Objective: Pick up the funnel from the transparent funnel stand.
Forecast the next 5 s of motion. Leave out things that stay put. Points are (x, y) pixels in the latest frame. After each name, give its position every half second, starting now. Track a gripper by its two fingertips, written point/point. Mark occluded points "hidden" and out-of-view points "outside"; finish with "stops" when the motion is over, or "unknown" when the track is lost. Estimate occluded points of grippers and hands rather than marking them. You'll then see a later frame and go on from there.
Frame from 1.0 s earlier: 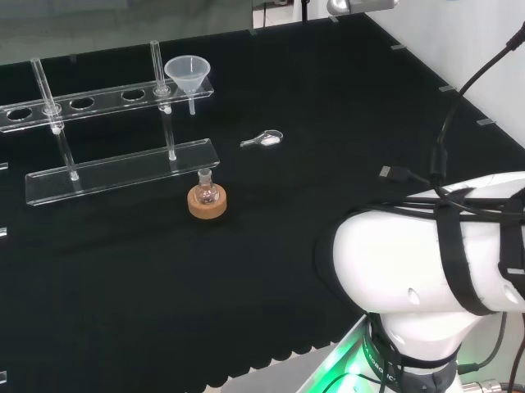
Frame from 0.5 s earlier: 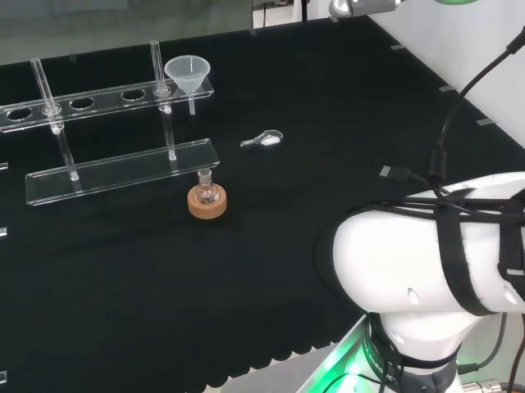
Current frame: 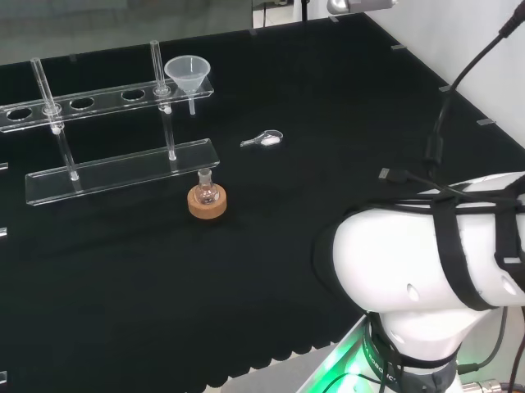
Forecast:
robot gripper: outside outside outside outside (185, 34)/(232, 16) (167, 59)/(214, 43) (164, 84)/(211, 66) (167, 89)/(211, 70) (170, 92)/(206, 75) (173, 94)/(201, 79) (174, 92)/(199, 79)

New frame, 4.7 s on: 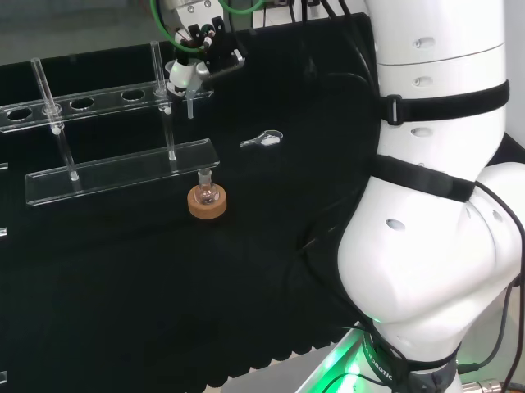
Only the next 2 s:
translucent plastic funnel: (188, 79) (187, 76) (185, 67) (183, 50) (181, 39)
robot gripper: (175, 96)/(199, 81) (174, 90)/(198, 77) (173, 80)/(197, 69) (170, 63)/(194, 52) (169, 53)/(193, 42)

